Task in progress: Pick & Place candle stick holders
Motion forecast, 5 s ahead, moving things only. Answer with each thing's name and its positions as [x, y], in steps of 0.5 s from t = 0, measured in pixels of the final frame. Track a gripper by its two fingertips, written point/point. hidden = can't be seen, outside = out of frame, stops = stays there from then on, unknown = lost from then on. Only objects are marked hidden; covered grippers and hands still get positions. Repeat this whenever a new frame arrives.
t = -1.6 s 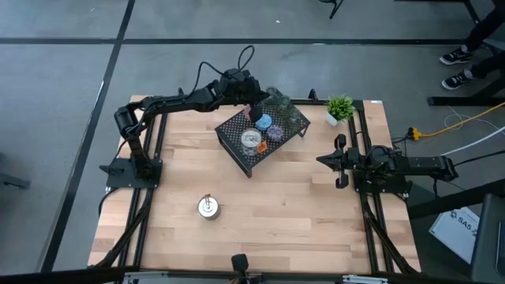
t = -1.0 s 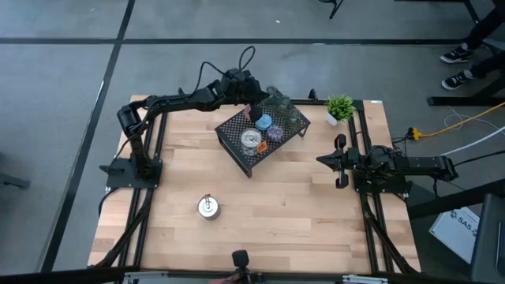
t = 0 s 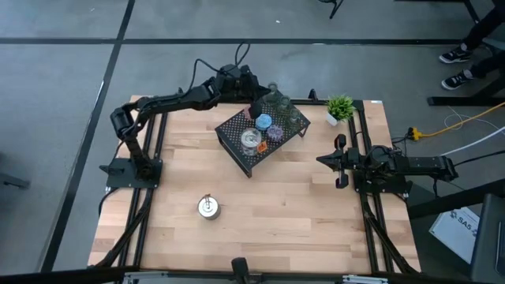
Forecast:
robot's left gripper: [271, 91]/[271, 91] [281, 102]/[281, 102] [267, 100]/[267, 100] [244, 109]/[244, 109] [224, 136]/[224, 136] [218, 170]/[218, 170] [213, 187]/[212, 190] [212, 193]/[204, 206] [213, 194]/[203, 214] [210, 191]/[199, 213] [209, 198]/[197, 219]

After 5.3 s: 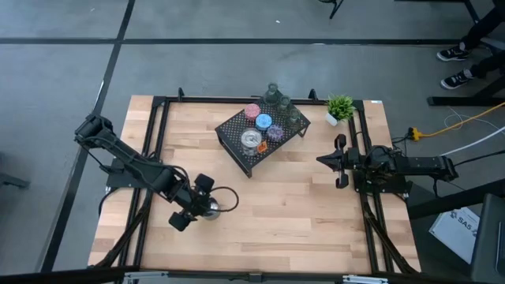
glass candle holder with silver lid: [209, 207] [209, 207] [209, 207] [209, 207] hidden hidden hidden [207, 203] [207, 185] [209, 161] [211, 137]
robot's left gripper: [211, 199]/[198, 219] [217, 198]/[204, 218] [217, 199]/[205, 218] [217, 199]/[205, 218] [217, 198]/[205, 217] [217, 199]/[205, 218] [216, 200]/[205, 217] [215, 196]/[205, 214] [212, 175]/[204, 194] [212, 150]/[208, 169] [209, 127]/[212, 146]

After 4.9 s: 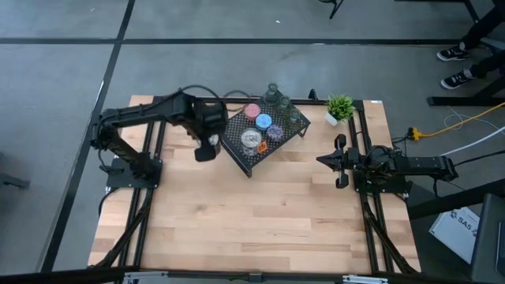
glass candle holder with silver lid: [210, 140] [215, 121] [221, 120] [227, 118] [230, 118] [230, 118] [230, 119] stops
robot's left gripper: [209, 132]/[211, 150] [214, 112]/[218, 130] [223, 108]/[226, 126] [229, 110]/[231, 127] [232, 111]/[235, 128] [232, 111]/[235, 128] [232, 111]/[235, 130] [232, 111]/[235, 130] [233, 112]/[236, 131] [232, 111]/[235, 130] [228, 106]/[232, 126]

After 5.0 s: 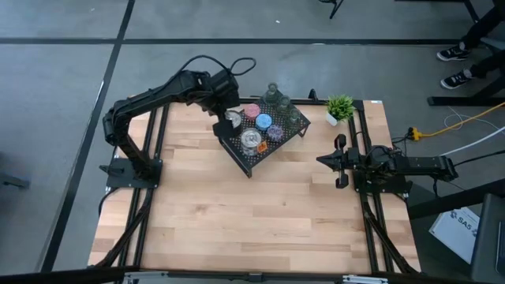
robot's left gripper: [228, 106]/[232, 126] [223, 122]/[224, 139] [218, 129]/[218, 140] [209, 146]/[208, 154] [210, 158]/[209, 162] [213, 166]/[213, 166] [214, 159]/[214, 159] [210, 157]/[210, 157] [207, 158]/[207, 158] [206, 162]/[206, 162] [204, 162]/[204, 162]

